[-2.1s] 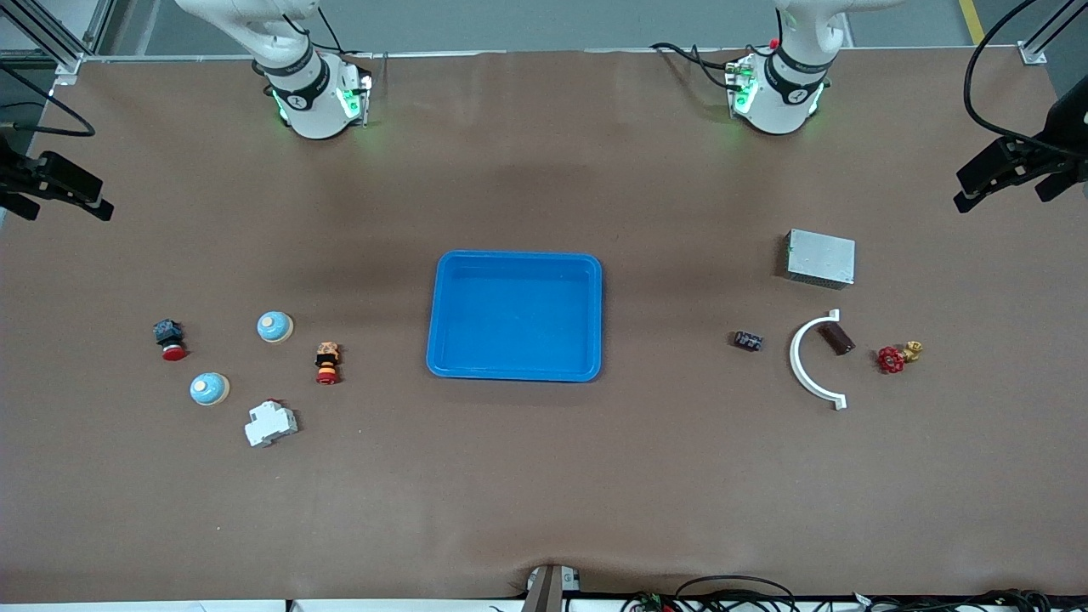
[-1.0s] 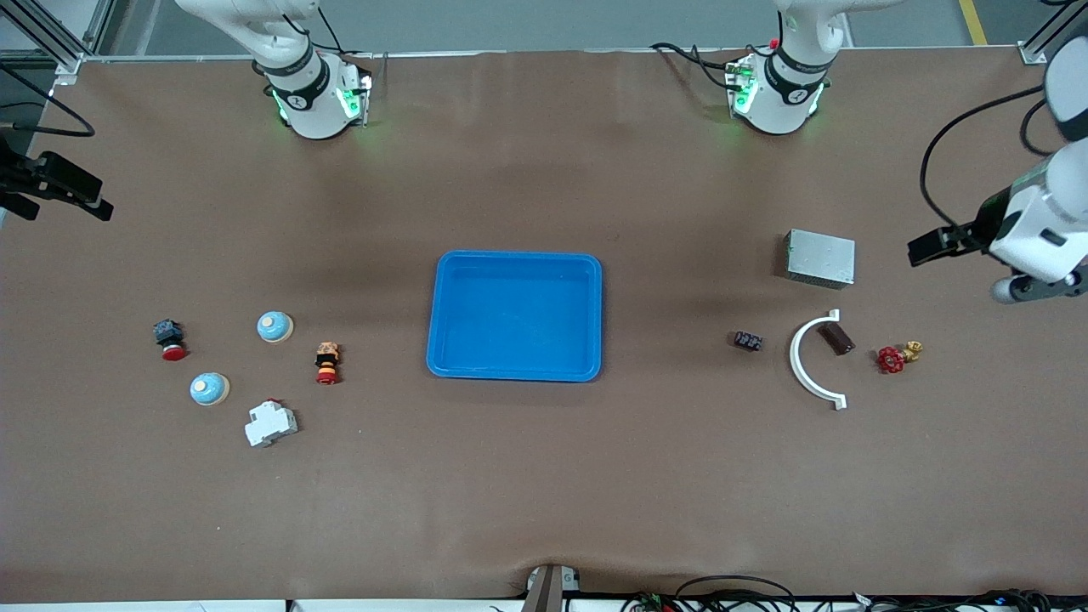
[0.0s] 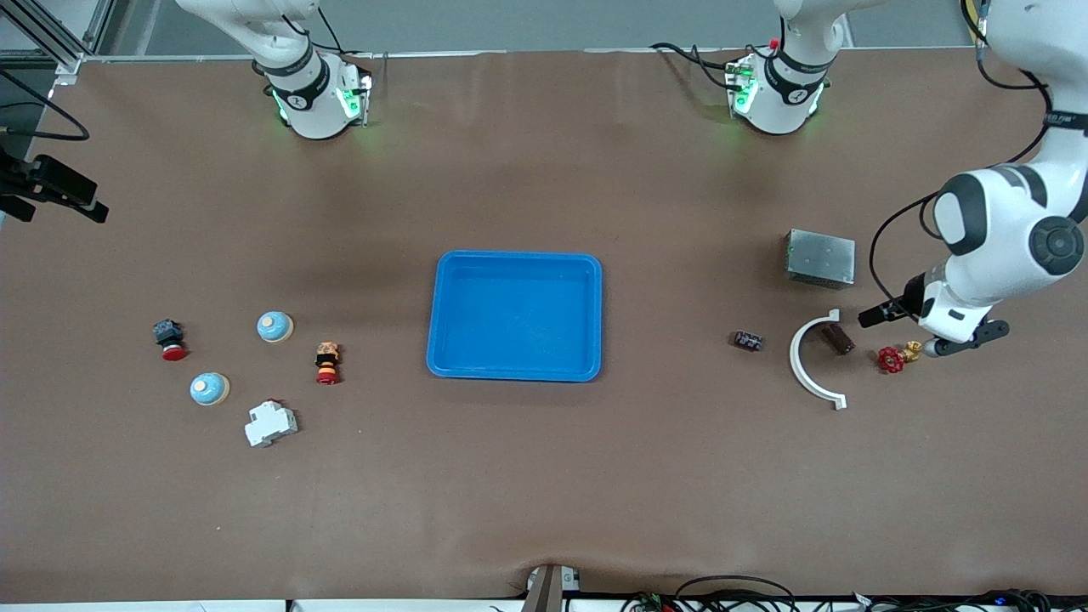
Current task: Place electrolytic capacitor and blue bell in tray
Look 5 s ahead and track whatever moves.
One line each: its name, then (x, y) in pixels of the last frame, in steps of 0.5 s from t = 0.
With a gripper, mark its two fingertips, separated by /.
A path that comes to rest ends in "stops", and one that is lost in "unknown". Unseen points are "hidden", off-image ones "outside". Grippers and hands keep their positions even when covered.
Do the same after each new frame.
blue bell: (274, 326) (274, 326) (274, 326) (274, 326) (274, 326) (274, 326) (274, 326) (274, 326) (274, 326) (285, 326) (331, 316)
dark brown electrolytic capacitor: (836, 338) (836, 338) (836, 338) (816, 327) (796, 315) (710, 301) (624, 300) (572, 305) (566, 302) stops
robot's left gripper: (863, 323)/(904, 308) (836, 339)/(869, 322) (832, 342)/(848, 333) (841, 341)/(853, 336) (804, 318)/(818, 314) (708, 307)/(721, 300) (622, 298)/(634, 289) (566, 303)/(576, 293) (560, 302)/(571, 289) (584, 345)/(609, 309) (680, 360)/(698, 317)
robot's right gripper: (37, 216)/(105, 217) (87, 240)/(146, 242) (137, 283)/(189, 286) (197, 289)/(241, 293) (229, 308)/(271, 313) (251, 317)/(292, 322) (251, 324)/(292, 329) (254, 326)/(294, 331) (263, 329)/(290, 332) (272, 328)/(299, 331) (317, 315)/(345, 322)

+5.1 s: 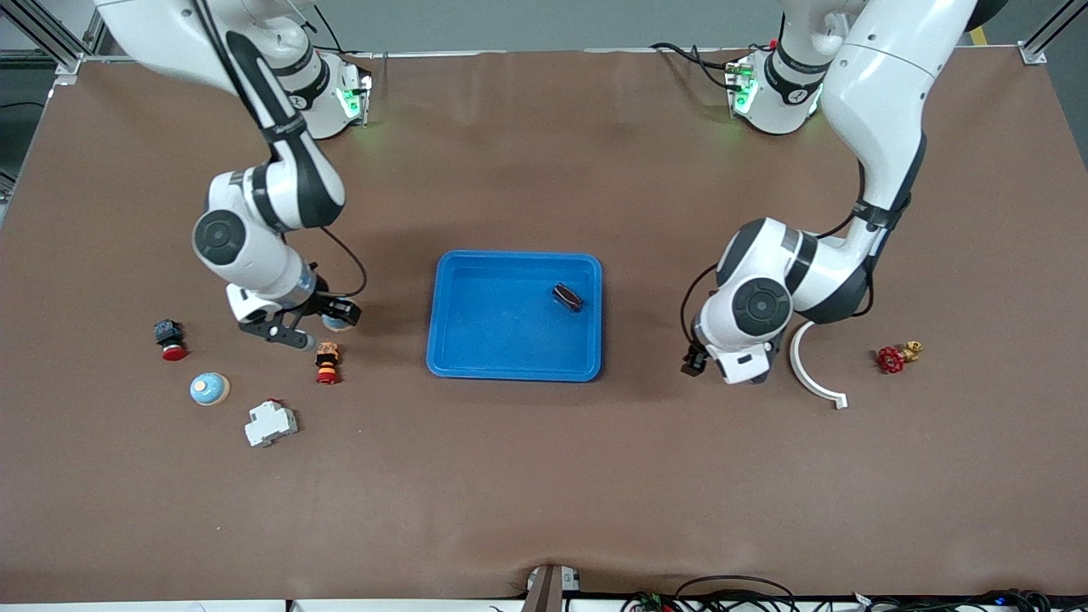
blue bell: (337, 315) (400, 295) (441, 281) (472, 276) (489, 292) stops
black electrolytic capacitor: hidden hidden hidden hidden (716, 364) (659, 358) (603, 358) (578, 357) (571, 349) stops
robot's left gripper: (687, 359)/(704, 316) (732, 367)/(748, 326) (734, 359)/(752, 321) (741, 351)/(749, 334) (724, 358)/(730, 343) (649, 350)/(657, 335) (599, 367)/(605, 352) (561, 357)/(566, 343) (558, 352)/(564, 335) (580, 381)/(595, 339) (653, 398)/(684, 356)
robot's right gripper: (324, 312)/(352, 320) (390, 291)/(417, 303) (432, 267)/(458, 282) (462, 268)/(485, 285) (485, 285)/(506, 303) (482, 289)/(503, 307) (482, 292)/(503, 310) (475, 289)/(506, 315) (449, 299)/(487, 324) (365, 329)/(410, 348) (274, 348)/(324, 359)

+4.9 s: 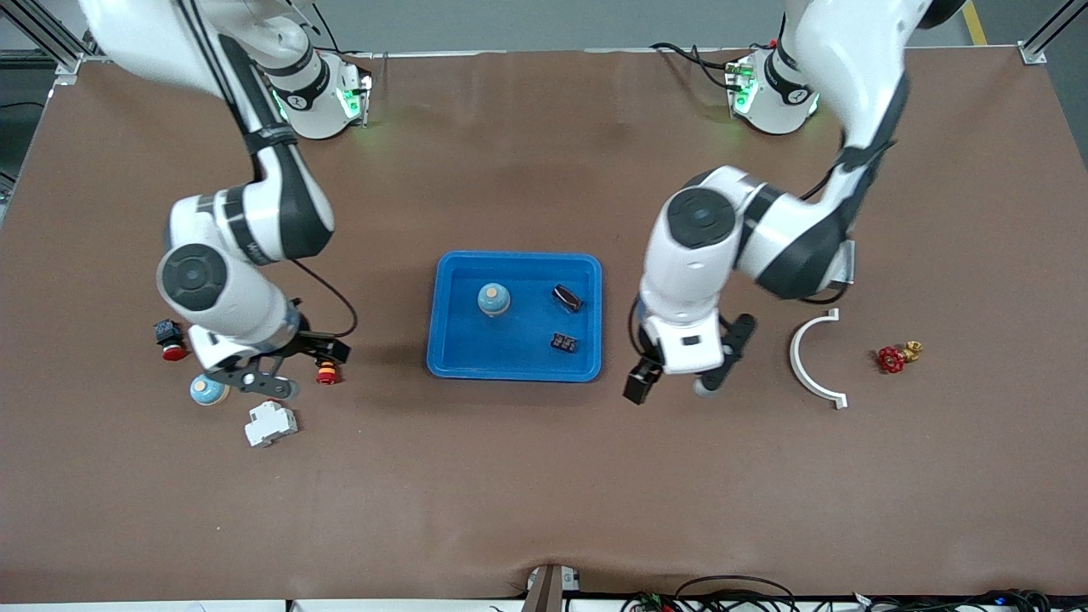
robot's left gripper: (638, 397)/(666, 355) (761, 377)/(807, 340) (835, 357)/(891, 327) (925, 327)/(988, 301) (966, 315)/(1035, 295) (962, 290)/(1033, 270) (941, 254)/(1012, 241) (938, 227)/(1010, 219) (928, 213)/(1000, 211) (911, 209)/(983, 210) (915, 209)/(988, 209)
robot's right gripper: (289, 345)/(339, 358) (197, 357)/(249, 362) (163, 357)/(214, 359) (157, 361)/(208, 362) (159, 365)/(207, 363) (164, 377)/(210, 375) (169, 383)/(214, 380) (180, 383)/(224, 381) (188, 386)/(231, 384) (192, 388)/(230, 386) (199, 390)/(228, 389)

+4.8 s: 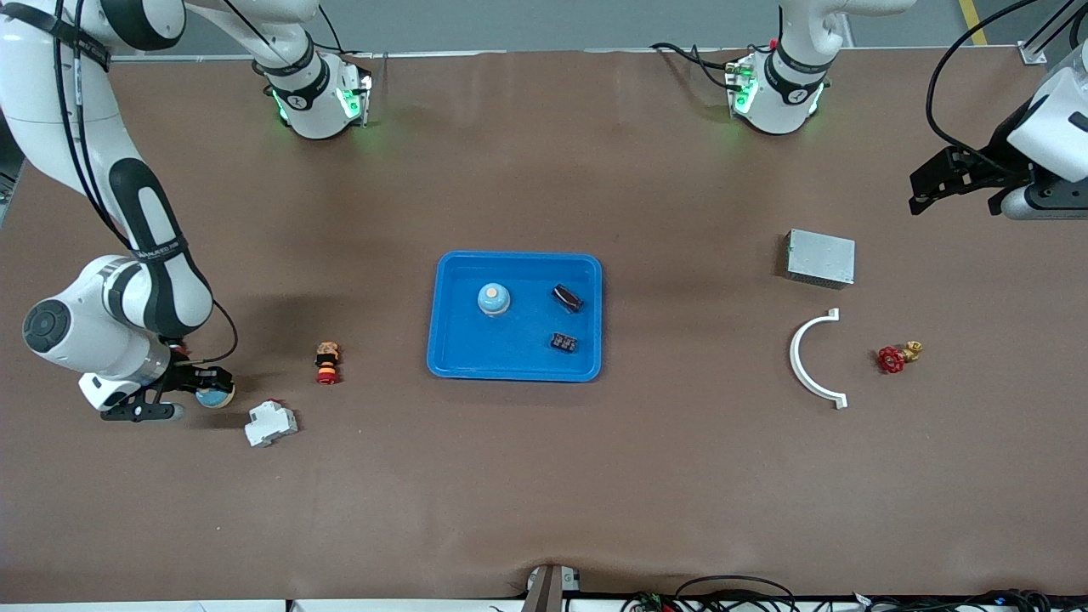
blue bell: (214, 391) (216, 392) (199, 377) (272, 355) (349, 339) (424, 324) (474, 314) (486, 319) (484, 328) (484, 335) (486, 340)
robot's right gripper: (198, 390)/(227, 389) (200, 390)/(230, 388) (184, 371)/(216, 372) (243, 341)/(276, 349) (338, 329)/(369, 345) (419, 310)/(447, 328) (468, 293)/(493, 312) (479, 307)/(502, 325) (475, 317)/(497, 335) (476, 322)/(498, 340) (478, 328)/(499, 346)

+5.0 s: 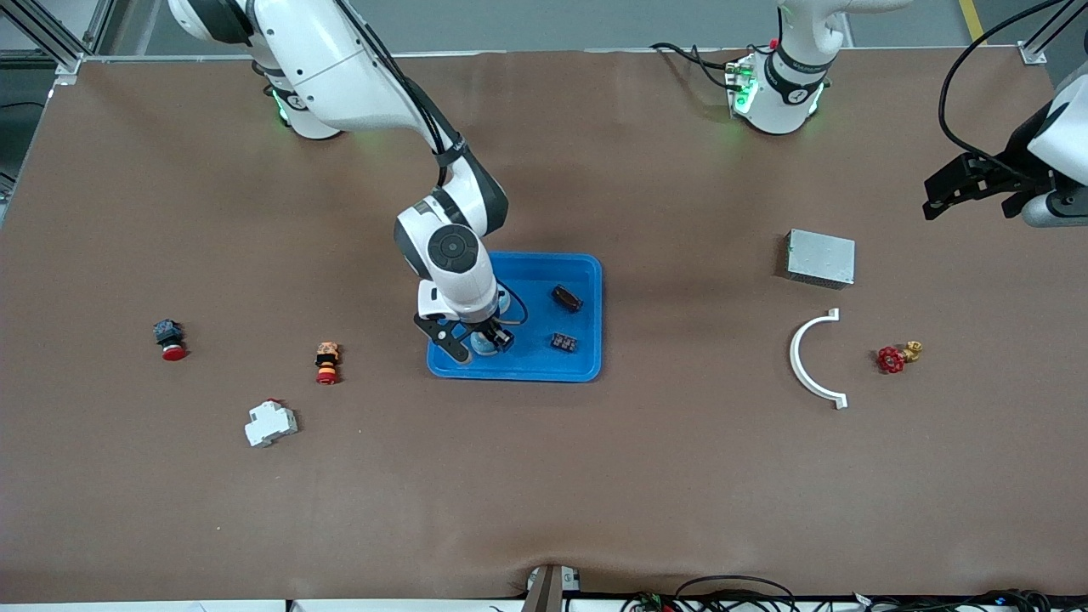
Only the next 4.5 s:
robot's right gripper: (478, 327)/(499, 346) (471, 326)/(503, 352) (471, 329)/(504, 354) (450, 334)/(490, 354) (363, 349)/(411, 362) (255, 343)/(310, 348) (163, 331)/(224, 332) (86, 317)/(147, 320) (39, 255)/(108, 258) (35, 227)/(101, 230)

